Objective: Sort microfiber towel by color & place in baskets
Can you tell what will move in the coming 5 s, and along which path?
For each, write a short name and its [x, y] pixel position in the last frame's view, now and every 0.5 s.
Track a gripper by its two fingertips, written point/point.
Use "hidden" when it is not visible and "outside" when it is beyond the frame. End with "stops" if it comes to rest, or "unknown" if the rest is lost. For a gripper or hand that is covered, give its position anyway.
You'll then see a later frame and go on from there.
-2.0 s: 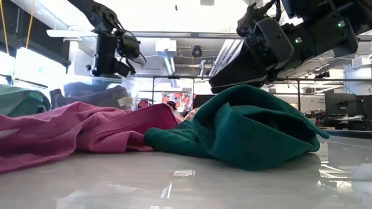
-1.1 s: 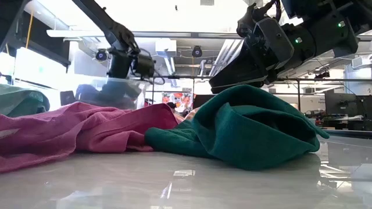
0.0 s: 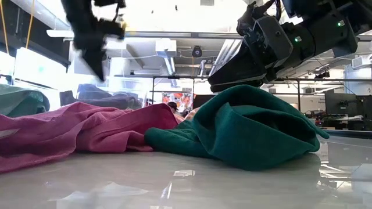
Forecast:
clear plastic bin: [106, 102] [108, 101] [108, 101] [108, 101] [105, 101] [100, 102] stops
peach towel: [195, 119] [195, 119] [195, 119] [195, 119] [195, 119] [195, 119] [195, 119] [194, 120] [202, 110] [224, 83] [272, 42]
robot's left gripper: [102, 82]/[102, 82] [82, 99]/[82, 99] [77, 91]/[77, 91] [150, 72]/[150, 72] [143, 86]/[143, 86] [161, 62]/[161, 62] [184, 75]/[184, 75] [181, 81]/[181, 81] [176, 72]/[176, 72] [148, 49]/[148, 49] [144, 50]/[144, 50]
robot's right gripper: [209, 82]/[211, 88] [208, 81]/[210, 88] [208, 81]/[211, 88] [207, 78]/[209, 86] [207, 78]/[210, 86] [239, 84]/[243, 86] [228, 94]/[233, 94] [195, 108]/[201, 106] [194, 137]/[198, 134] [208, 118]/[208, 118] [280, 0]/[280, 1]

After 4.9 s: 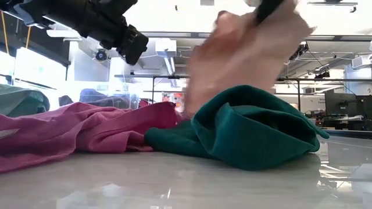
peach towel: [241, 62] hidden hidden hidden hidden [364, 10] [364, 12] hidden hidden hidden hidden
clear plastic bin: hidden hidden hidden hidden hidden [367, 52] [367, 56] [362, 72] [360, 84] [360, 84] [364, 66]
robot's left gripper: [145, 48]/[145, 48] [147, 53]/[147, 53] [151, 55]/[151, 55] [152, 55]/[152, 55] stops
robot's right gripper: [257, 24]/[257, 25] outside outside outside outside outside outside outside outside [347, 46]/[346, 48] outside

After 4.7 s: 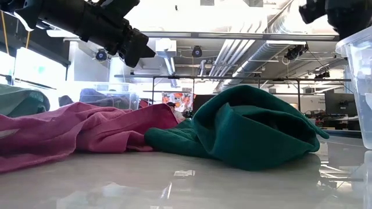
clear plastic bin: [360, 84] [366, 53] stops
gray towel: [185, 118] [185, 118] [185, 118] [185, 118] [186, 118] [186, 118] [187, 118] [184, 110] [175, 102] [174, 98] [178, 98]
robot's left gripper: [153, 53]/[153, 53] [153, 53]/[153, 53] [155, 53]/[155, 53] [155, 53]/[155, 53] [155, 53]/[155, 53] [156, 53]/[156, 53] [153, 49]/[158, 51] [153, 52]/[165, 57] [162, 57]/[171, 64] [165, 75]/[171, 84] [171, 82]/[176, 88]
robot's right gripper: [348, 58]/[350, 59] outside [296, 66]/[297, 67] [233, 82]/[239, 81] [240, 116]/[254, 113] [244, 135]/[256, 131] [233, 136]/[235, 135] [197, 115]/[198, 116] [191, 107]/[192, 108] [187, 96]/[187, 97] [181, 88]/[181, 89]

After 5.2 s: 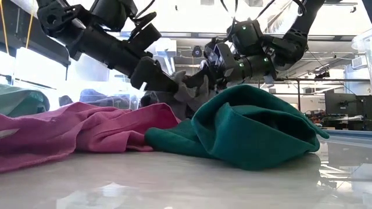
gray towel: [179, 98] [177, 100] [174, 103] [140, 49] [110, 39] [105, 61] [101, 82] stops
robot's left gripper: [177, 85]/[181, 89] [183, 90]/[187, 95] [174, 94]/[176, 97] [148, 31]/[151, 34] [117, 26]/[121, 27] [109, 68]/[112, 70] [108, 85]/[117, 86] [109, 57]/[119, 55] [118, 41]/[127, 38] [139, 45]/[145, 40] [143, 40]/[151, 36]
robot's right gripper: [180, 84]/[180, 85] [180, 84]/[180, 85] [185, 75]/[186, 83] [213, 61]/[216, 66] [217, 67]/[220, 72] [217, 67]/[220, 71] [217, 67]/[220, 72] [217, 67]/[220, 72] [217, 69]/[221, 73] [218, 70]/[222, 75] [221, 62]/[221, 67]

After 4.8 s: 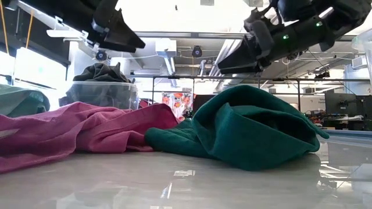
light teal towel: [22, 105] [22, 105] [22, 105] [22, 105] [16, 105] [40, 95] [90, 69] [114, 70] [134, 71] [139, 72] [218, 13]
robot's left gripper: [136, 49]/[144, 45] [148, 42]/[157, 36] [148, 38]/[153, 35] [28, 66]/[9, 53] outside [45, 112]/[45, 112] [101, 53]/[101, 53] [139, 46]/[139, 46] [162, 12]/[163, 9] [140, 26]/[140, 16] [114, 45]/[117, 42]
robot's right gripper: [219, 67]/[221, 72] [227, 49]/[224, 54] [200, 53]/[196, 57] [173, 65]/[169, 72] [173, 64]/[168, 71] [169, 59]/[165, 66] [156, 19]/[154, 23] [149, 28]/[146, 22] [152, 39]/[150, 31] [155, 44]/[155, 43] outside

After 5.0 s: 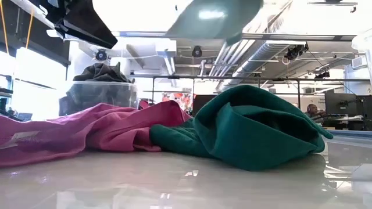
clear plastic bin: [366, 53] [366, 53] [366, 53] [366, 53] [363, 66] [361, 78] stops
robot's left gripper: [114, 45]/[117, 42] [120, 48]/[124, 46] [121, 45]/[125, 44] [122, 45]/[126, 44] [123, 45]/[127, 44] [123, 45]/[127, 44] [123, 45]/[127, 44] [123, 45]/[127, 44] [124, 45]/[128, 44] [128, 46]/[130, 45] [155, 107]/[156, 108]
robot's right gripper: outside outside outside outside outside outside outside outside outside [223, 49]/[213, 55] [208, 27]/[201, 39]

